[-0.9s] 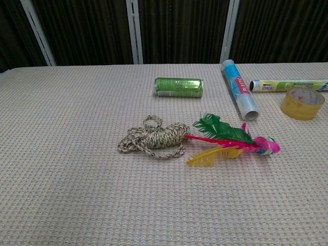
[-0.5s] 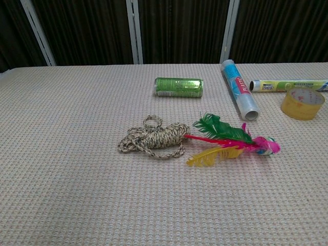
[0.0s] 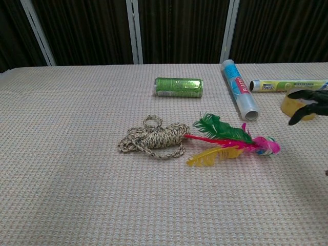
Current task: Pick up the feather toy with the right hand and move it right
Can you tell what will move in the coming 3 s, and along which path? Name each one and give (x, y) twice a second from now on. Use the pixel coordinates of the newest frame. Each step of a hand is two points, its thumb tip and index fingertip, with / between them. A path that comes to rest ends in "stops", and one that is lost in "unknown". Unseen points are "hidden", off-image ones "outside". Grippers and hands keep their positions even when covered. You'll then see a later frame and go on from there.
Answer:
colorful feather shuttlecock toy: (234, 142) (234, 142) (233, 142) (232, 143) (242, 130) (279, 109) (313, 132)
right robot hand: (326, 173)/(290, 124) (257, 176)/(227, 138) (239, 166)/(215, 140) (222, 157)/(211, 144) (233, 134)/(224, 119) (281, 102)/(269, 89) outside

